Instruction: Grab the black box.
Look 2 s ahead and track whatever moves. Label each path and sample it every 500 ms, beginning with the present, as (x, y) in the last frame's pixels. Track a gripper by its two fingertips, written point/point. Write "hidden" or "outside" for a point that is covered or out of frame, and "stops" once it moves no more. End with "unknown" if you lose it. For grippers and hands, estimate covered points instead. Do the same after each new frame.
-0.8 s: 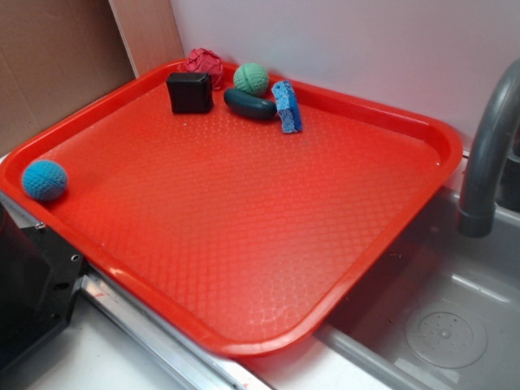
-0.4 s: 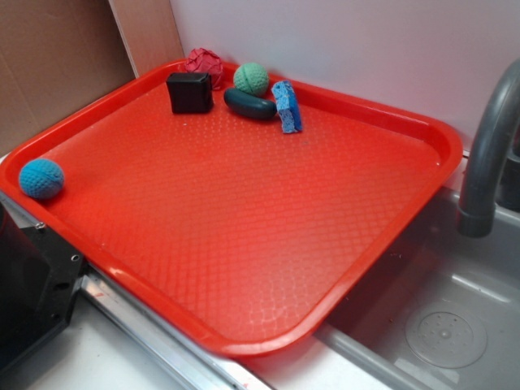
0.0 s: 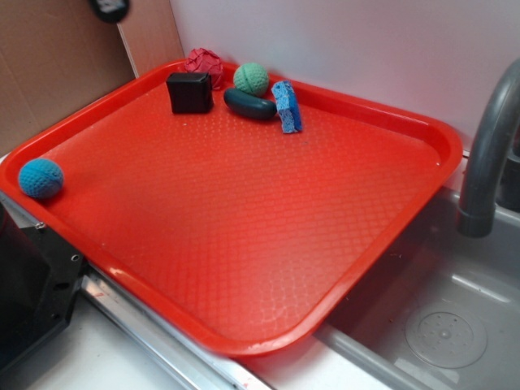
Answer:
red crumpled paper: (204, 69) (204, 69) (207, 69) (213, 70) (220, 71)
robot's right gripper: (96, 0)/(121, 24) (161, 44)/(163, 75) (147, 57)/(149, 85) (178, 72)/(183, 101) (194, 91)/(197, 118)

